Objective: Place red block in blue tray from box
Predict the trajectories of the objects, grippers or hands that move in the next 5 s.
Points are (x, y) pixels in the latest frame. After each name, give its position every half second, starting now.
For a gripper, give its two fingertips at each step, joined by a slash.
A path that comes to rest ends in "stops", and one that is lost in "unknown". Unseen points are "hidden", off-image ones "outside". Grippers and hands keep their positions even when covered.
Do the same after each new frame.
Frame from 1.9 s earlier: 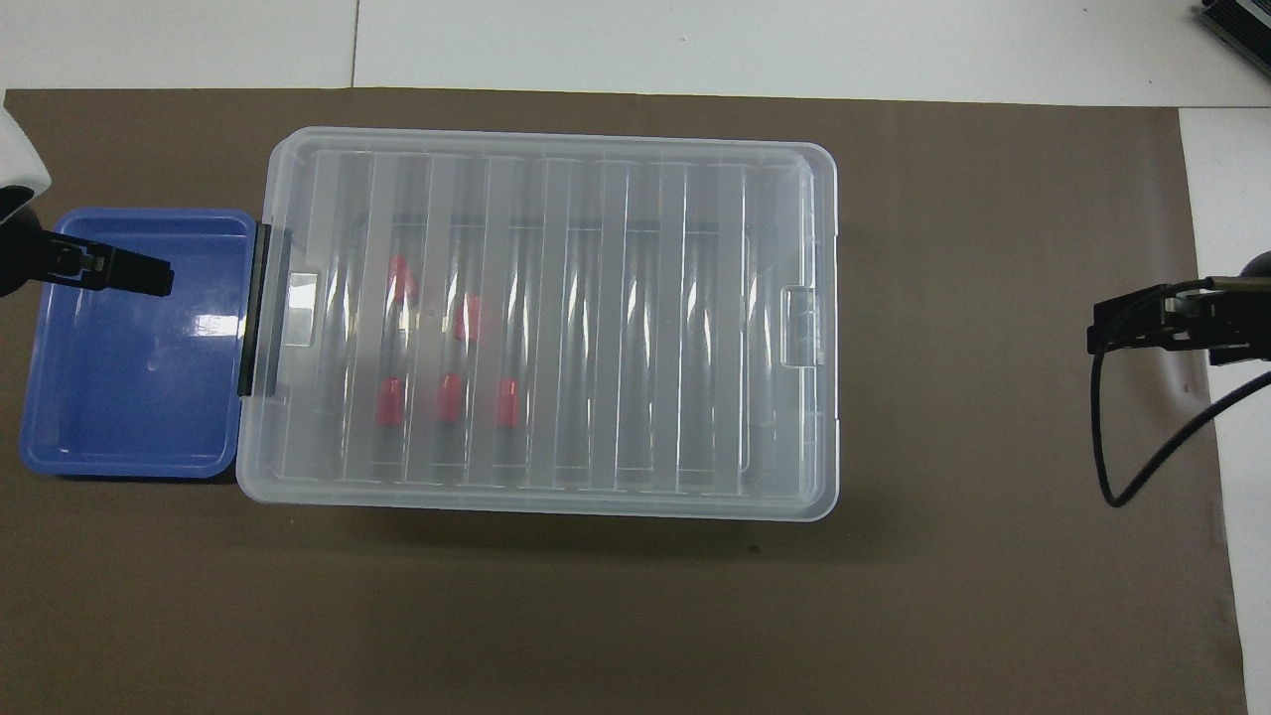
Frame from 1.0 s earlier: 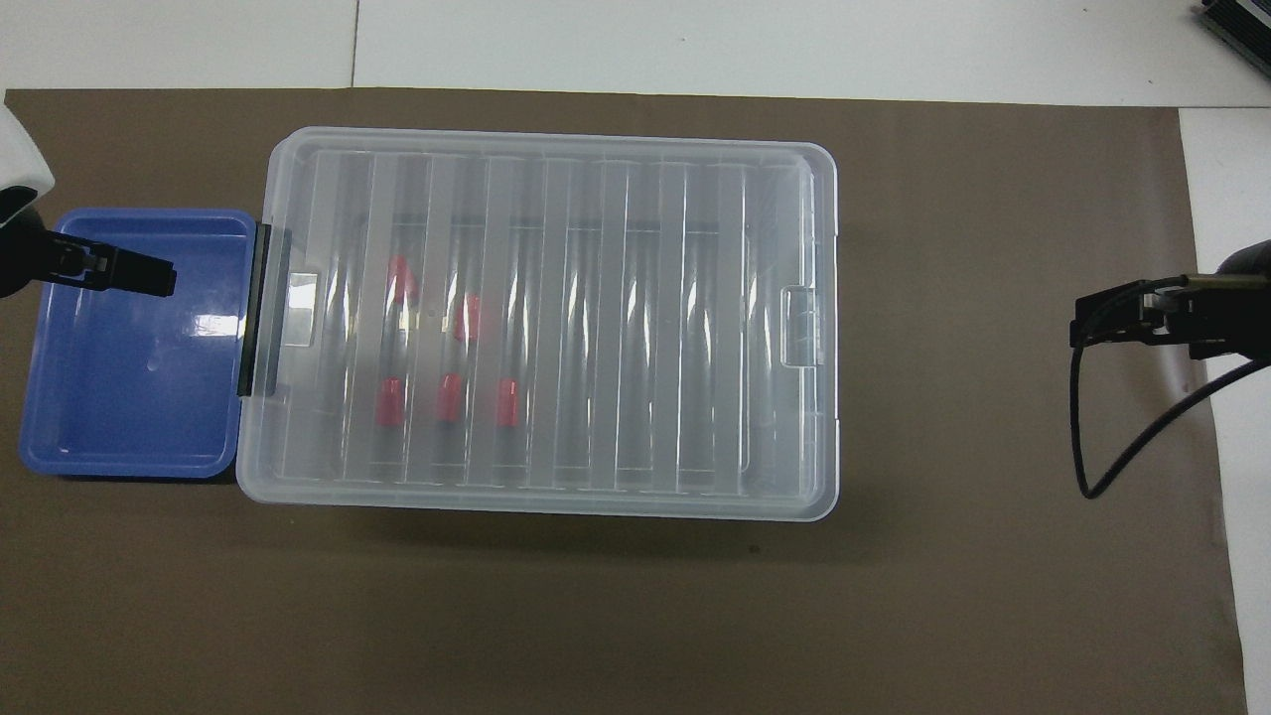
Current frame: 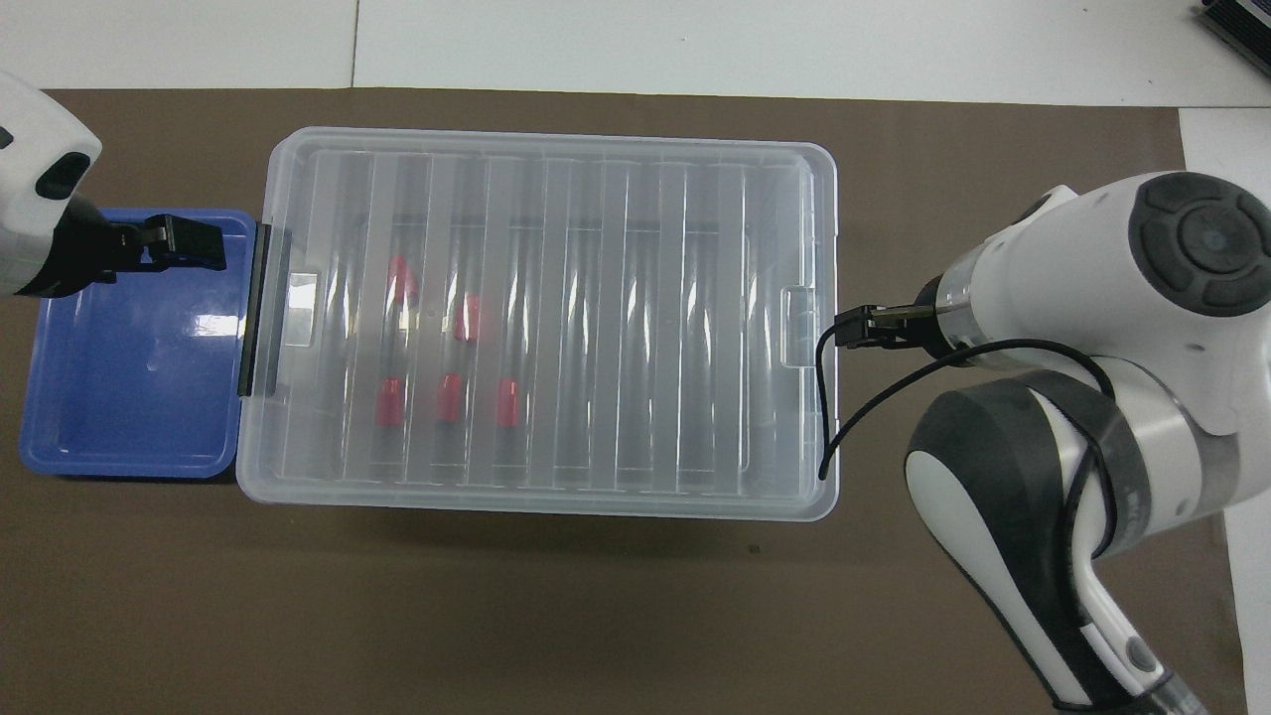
clear plastic lid: (544, 322) (544, 322) (544, 322) (549, 322) (597, 322) (652, 323) (704, 325) (748, 327) (769, 328) stops
robot's left gripper: (205, 255)/(100, 267) (269, 249)/(174, 271) (284, 236)/(193, 262) (286, 235)/(195, 261) (290, 233)/(200, 259) (366, 233)/(284, 262) (358, 224)/(277, 253) (370, 229)/(291, 254) (413, 243)/(346, 276) (421, 251)/(358, 283) (423, 260)/(360, 286)
robot's right gripper: (946, 338)/(855, 338) (896, 343)/(812, 347) (892, 351)/(810, 355) (906, 346)/(824, 353) (949, 333)/(868, 343) (994, 330)/(915, 344) (1043, 333)/(966, 354) (1095, 337)/(1022, 364) (1107, 336)/(1034, 365) (1127, 350)/(1035, 359) (1147, 329)/(1042, 323)

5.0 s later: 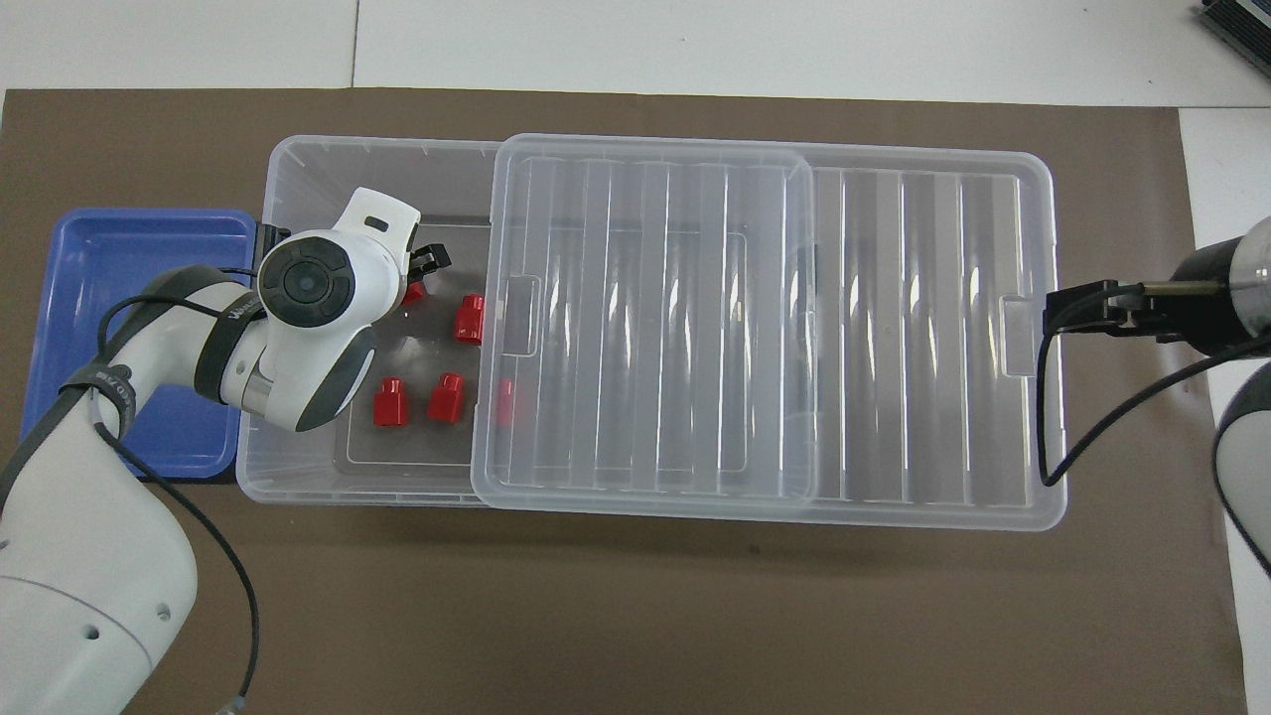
clear plastic lid: (770, 328) (770, 328) (770, 328) (770, 328) (770, 328) (770, 328) (770, 328) (768, 328) (733, 326) (677, 326) (636, 324)
red block: (407, 288) (405, 290) (397, 286) (352, 264) (208, 260) (43, 259) (106, 281) (132, 304) (144, 316) (155, 322) (157, 326)
robot's left gripper: (423, 260)/(360, 286) (412, 269)/(381, 281) (398, 266)/(374, 276) (364, 249)/(336, 262) (211, 245)/(173, 247) (61, 246)/(24, 241) (135, 282)/(104, 276) (152, 307)/(125, 306) (162, 307)/(136, 306) (170, 318)/(144, 317) (173, 323)/(147, 322)
robot's right gripper: (1151, 329)/(1046, 323) (1203, 333)/(1091, 324) (1198, 334)/(1087, 325) (1197, 337)/(1086, 328) (1167, 319)/(1109, 313) (1140, 310)/(1140, 310) (1093, 282)/(1093, 282) (1062, 268)/(1062, 268) (1027, 267)/(1026, 267) (963, 272)/(962, 272) (901, 282)/(900, 282)

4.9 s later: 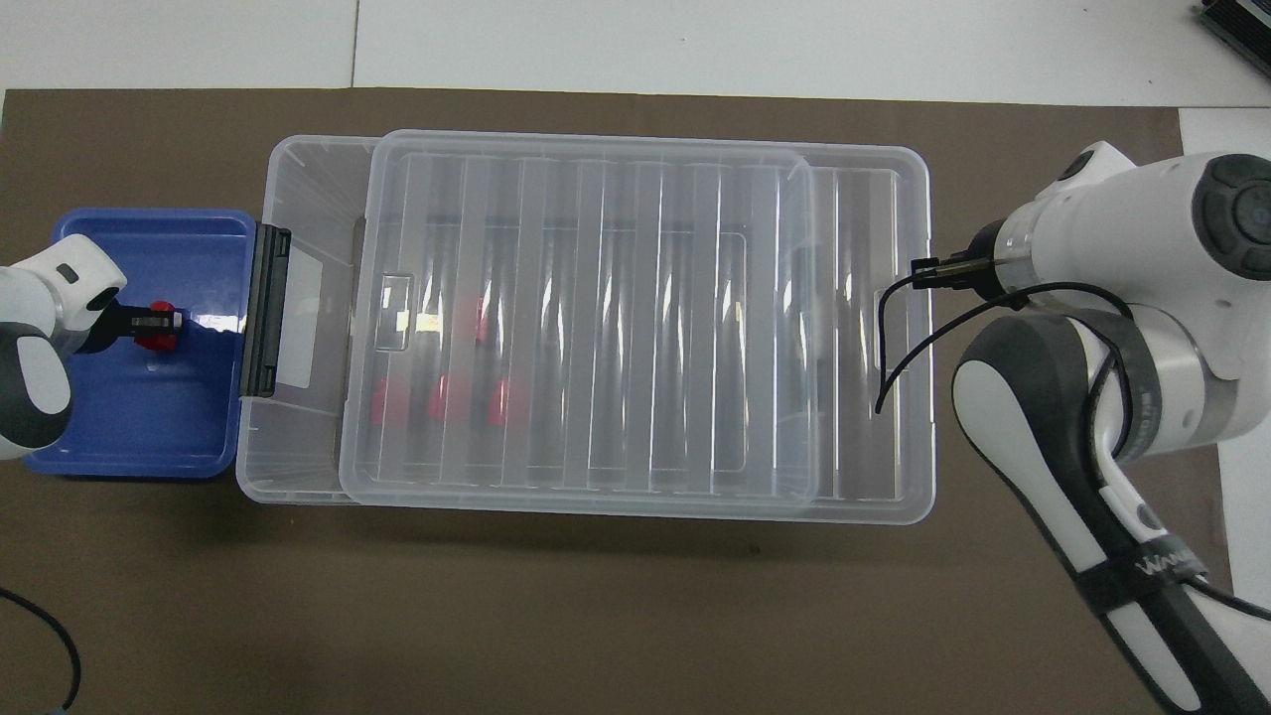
clear plastic lid: (643, 324) (574, 322) (550, 322) stops
robot's left gripper: (173, 323)/(147, 322) (181, 323)/(143, 322) (147, 292)/(94, 290) (67, 264)/outside (99, 294)/outside (195, 280)/(94, 266) (203, 275)/(102, 261) (183, 275)/(78, 261) (178, 310)/(74, 297) (193, 309)/(92, 297) (200, 291)/(101, 279)
robot's right gripper: (906, 281)/(906, 281) (865, 290)/(865, 290) (844, 296)/(843, 297) (847, 296)/(846, 296) (971, 306)/(970, 306) (1098, 311)/(1029, 307) (1197, 311)/(1086, 305) (1210, 341)/(1100, 332) stops

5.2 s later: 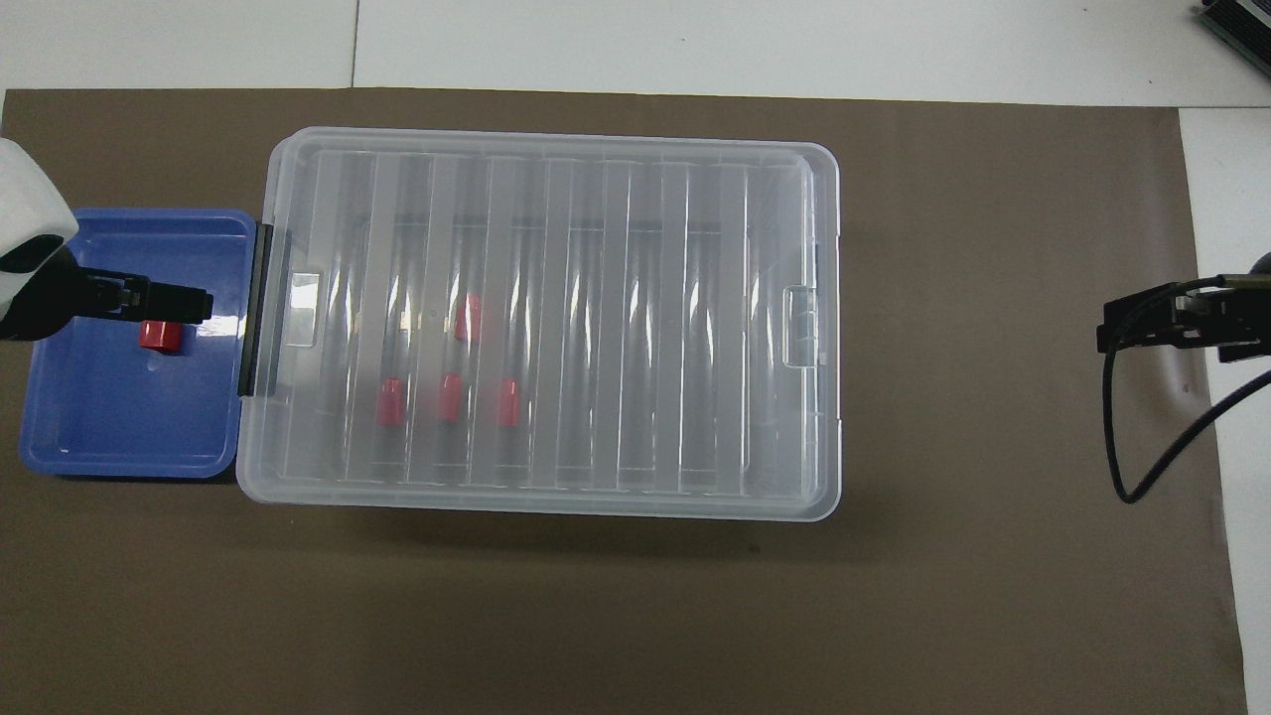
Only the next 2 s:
robot's left gripper: (204, 284)/(105, 273) (207, 275)/(109, 265) (206, 276)/(108, 265) (189, 286)/(88, 276) (115, 287)/(5, 279)

